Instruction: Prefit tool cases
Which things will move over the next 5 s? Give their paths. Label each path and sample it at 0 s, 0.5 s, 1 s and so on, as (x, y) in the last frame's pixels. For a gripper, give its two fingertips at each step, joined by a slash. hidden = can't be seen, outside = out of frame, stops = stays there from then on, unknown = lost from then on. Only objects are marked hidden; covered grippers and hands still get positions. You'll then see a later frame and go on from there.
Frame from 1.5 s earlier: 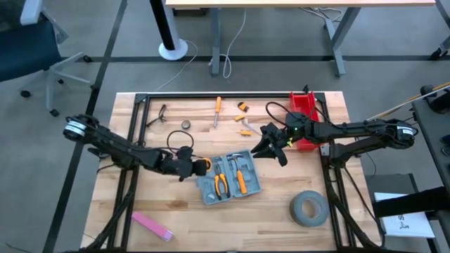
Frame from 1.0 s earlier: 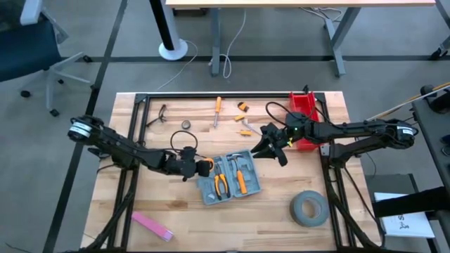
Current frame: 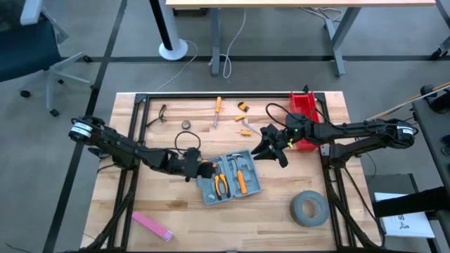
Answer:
robot's left gripper: (208, 171)/(215, 171) (204, 172)/(211, 173) (204, 170)/(210, 171) (216, 170)/(221, 171) (209, 174)/(214, 175) (203, 171)/(208, 174) (216, 170)/(220, 173) (210, 149)/(215, 152) (210, 144)/(215, 150) (204, 137)/(208, 142) (204, 140)/(210, 145)

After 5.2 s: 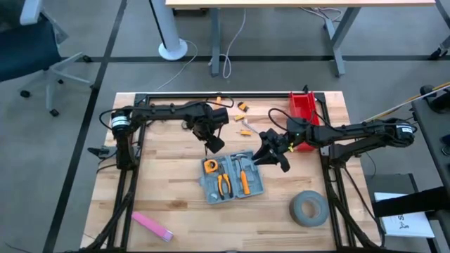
robot's left gripper: (204, 140)/(210, 146) (205, 143)/(210, 148) (205, 149)/(208, 152) (201, 159)/(201, 159) (201, 164)/(201, 164) (204, 162)/(209, 166) (216, 165)/(222, 170) (208, 167)/(213, 171) (204, 164)/(209, 168) (209, 164)/(213, 169) (201, 165)/(205, 170)

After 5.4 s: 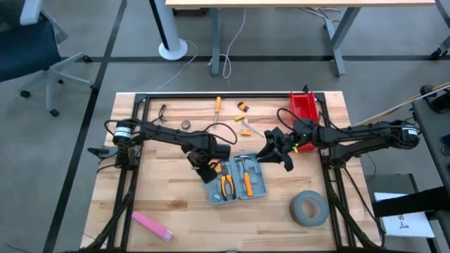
open grey tool case: (236, 179) (236, 179) (236, 179) (236, 179) (236, 179) (236, 179) (239, 181) (244, 184) (248, 184) (249, 184) (245, 181)
orange-handled pliers: (227, 183) (227, 183) (227, 183) (227, 183) (227, 183) (228, 185) (231, 187) (239, 190) (244, 191) (245, 191) (240, 187)
orange-handled hammer: (246, 176) (246, 176) (246, 176) (246, 176) (246, 176) (246, 176) (248, 176) (254, 176) stops
robot's left gripper: (196, 166)/(199, 171) (194, 162)/(196, 167) (194, 164)/(193, 170) (201, 163)/(200, 170) (199, 166)/(199, 172) (198, 175)/(198, 175) (206, 184)/(206, 184) (217, 189)/(218, 189) (225, 192)/(225, 193) (224, 189)/(226, 192) (219, 184)/(224, 191)
robot's right gripper: (258, 160)/(256, 157) (258, 160)/(256, 157) (258, 160)/(256, 157) (258, 160)/(256, 157) (258, 160)/(256, 156) (258, 159)/(256, 155) (259, 158)/(257, 154) (258, 156)/(256, 153) (258, 153)/(256, 149) stops

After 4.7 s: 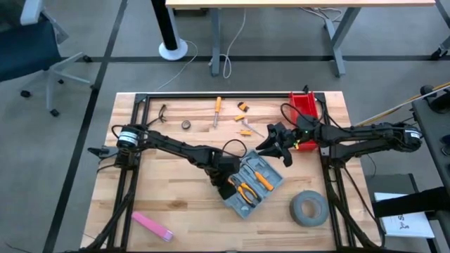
orange tape measure: hidden (221, 168) hidden hidden hidden (222, 158) (222, 158) (223, 159) (224, 160) stops
open grey tool case: (248, 183) (244, 179) (241, 172) (241, 169) (241, 169) (241, 169) (241, 170) (242, 170) stops
orange-handled pliers: (244, 190) (237, 184) (233, 176) (233, 174) (233, 174) (233, 174) (233, 175) (234, 175) stops
orange-handled hammer: (257, 176) (253, 172) stops
robot's left gripper: (223, 188)/(227, 193) (216, 177)/(221, 185) (214, 160)/(217, 166) (225, 164)/(229, 170) (221, 167)/(225, 171) (209, 159)/(214, 164) (207, 162)/(210, 166) (214, 165)/(215, 167) (218, 169)/(218, 169) (219, 175)/(219, 176) (219, 176)/(221, 178)

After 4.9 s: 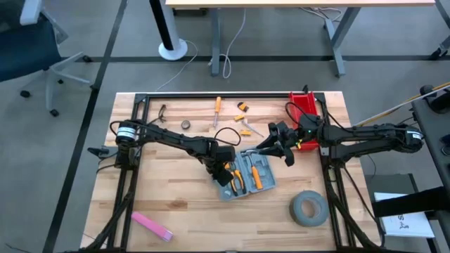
orange tape measure: (223, 163) hidden hidden hidden (214, 157) stops
open grey tool case: (243, 174) (238, 172) (233, 171) stops
orange-handled pliers: (236, 179) (230, 176) (224, 174) stops
orange-handled hammer: (254, 170) (249, 169) (243, 169) stops
robot's left gripper: (219, 176)/(221, 177) (216, 174)/(221, 179) (209, 168)/(213, 174) (215, 170)/(219, 174) (209, 164)/(212, 168) (209, 152)/(212, 155) (214, 134)/(217, 137) (238, 130)/(241, 133) (240, 119)/(243, 122) (239, 120)/(242, 124) (236, 114)/(239, 117)
robot's right gripper: (259, 152)/(257, 148) (259, 152)/(257, 148) (259, 152)/(257, 148) (259, 152)/(258, 148) (260, 152)/(258, 148) (260, 151)/(258, 148) (261, 147)/(260, 143) (261, 137)/(262, 132) (263, 130)/(264, 127) (262, 131)/(264, 128) (256, 123)/(259, 121)

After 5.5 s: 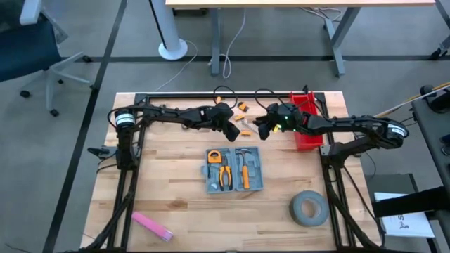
robot's left gripper: (231, 124)/(235, 128) (237, 116)/(241, 120) (235, 122)/(240, 127) (239, 120)/(243, 125) (239, 121)/(243, 126) (235, 118)/(240, 123) (219, 112)/(226, 115) (219, 110)/(226, 114) (218, 110)/(224, 113) (220, 115)/(225, 118) (230, 124)/(235, 128)

